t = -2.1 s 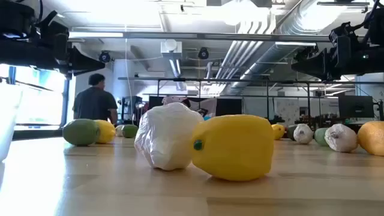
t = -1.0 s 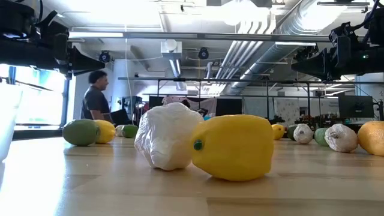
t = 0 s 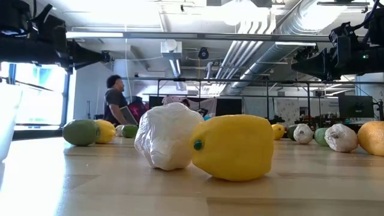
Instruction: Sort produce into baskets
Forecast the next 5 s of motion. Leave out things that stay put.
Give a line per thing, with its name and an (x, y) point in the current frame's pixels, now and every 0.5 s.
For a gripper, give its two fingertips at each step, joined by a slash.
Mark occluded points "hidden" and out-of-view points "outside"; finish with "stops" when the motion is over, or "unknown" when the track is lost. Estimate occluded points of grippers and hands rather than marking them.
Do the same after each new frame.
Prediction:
yellow lemon: (102, 131) (102, 131) (102, 131) (102, 131) (102, 131) (102, 131) (108, 131) (112, 131) (116, 123) (80, 41) (13, 23)
robot's left gripper: (105, 57)/(105, 57) (103, 42)/(103, 42) (104, 49)/(104, 48) (123, 56)/(119, 52) (108, 78)/(107, 78) (106, 107)/(91, 104) (113, 120)/(99, 122) (116, 126)/(103, 128) (118, 122)/(110, 123) (83, 47)/(69, 39) outside

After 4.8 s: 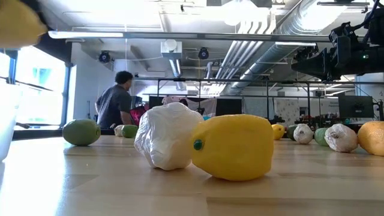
robot's left gripper: outside outside outside outside (117, 70)/(117, 70) (184, 88)/(184, 87) (197, 103)/(195, 103) (205, 117)/(197, 123) (203, 128)/(194, 134) (203, 128)/(195, 134) (205, 127)/(201, 130)

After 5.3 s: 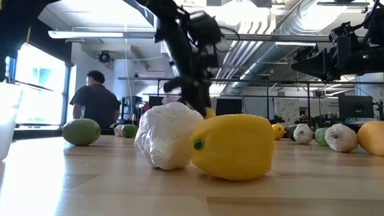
yellow lemon: (205, 117) (161, 61) (23, 6) hidden hidden hidden hidden hidden hidden hidden hidden
robot's left gripper: (208, 110)/(204, 112) (165, 54)/(160, 51) (34, 1)/outside outside outside outside (9, 57)/(5, 55) (153, 59)/(153, 59) (176, 60)/(176, 60) (182, 64)/(182, 64) (180, 67)/(180, 67)
robot's right gripper: (291, 68)/(291, 68) (291, 68)/(291, 68) (291, 68)/(291, 68) (291, 68)/(291, 68) (291, 68)/(291, 68) (291, 68)/(291, 68) (291, 68)/(291, 68) (291, 68)/(291, 68) (291, 64)/(291, 64) (290, 92)/(293, 94) (280, 102)/(291, 105)

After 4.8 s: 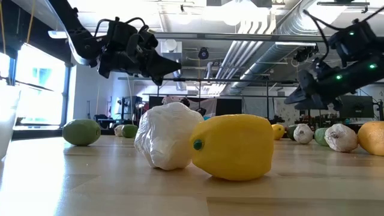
yellow lemon: (276, 132) (276, 132) (276, 132) (262, 123) (247, 115) (225, 89) (211, 71) (210, 66) (203, 60) (186, 49) (169, 39)
robot's left gripper: (181, 66)/(181, 66) (179, 70)/(179, 70) (176, 77)/(176, 77) (176, 77)/(176, 77) (175, 79)/(175, 79) (182, 76)/(180, 75) (195, 67)/(189, 60) (202, 61)/(197, 53) (203, 59)/(198, 51) (212, 61)/(206, 52) (197, 46)/(192, 41)
robot's right gripper: (285, 103)/(295, 108) (273, 112)/(284, 111) (266, 129)/(278, 125) (264, 138)/(272, 136) (248, 119)/(252, 120) (220, 90)/(221, 94) (214, 74)/(213, 78) (214, 71)/(213, 76) (213, 66)/(211, 71) (214, 66)/(211, 71) (213, 74)/(212, 81)

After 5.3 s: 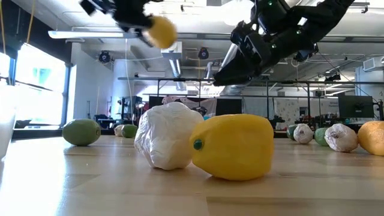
robot's left gripper: (160, 36)/(153, 29) outside outside outside outside outside (32, 40)/(31, 39) (143, 49)/(143, 49) (154, 57)/(154, 57) (156, 60)/(156, 60) (155, 62)/(155, 62)
robot's right gripper: (215, 79)/(214, 84) (216, 80)/(214, 85) (218, 83)/(216, 87) (218, 84)/(216, 88) (219, 84)/(217, 89) (219, 85)/(216, 88) (218, 87)/(218, 87) (219, 89)/(219, 89) (233, 103)/(233, 103) (293, 93)/(296, 103) (366, 94)/outside

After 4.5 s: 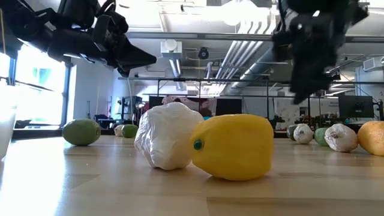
orange: (376, 138) (376, 138) (377, 138) (379, 139) (361, 119) (293, 105) hidden hidden (278, 134) (199, 86) (176, 32)
white garlic bulb: (341, 138) (341, 138) (341, 138) (341, 138) (333, 138) (327, 137) (332, 137) (335, 137) stops
robot's left gripper: (156, 60)/(156, 60) (155, 62)/(155, 62) (155, 65)/(155, 65) (154, 65)/(154, 65) (154, 67)/(154, 67) (153, 66)/(153, 66) (153, 67)/(153, 67) (152, 70)/(152, 70) (152, 71)/(152, 71) (153, 68)/(153, 68) (163, 39)/(161, 36)
robot's right gripper: (293, 93)/(296, 103) (366, 94)/outside (366, 125)/outside (366, 134)/outside (366, 123)/(382, 122) (271, 78)/(279, 84) (244, 123)/(252, 126) (247, 136)/(261, 139) (256, 137)/(261, 139) (186, 76)/(190, 82) (170, 15)/(172, 22)

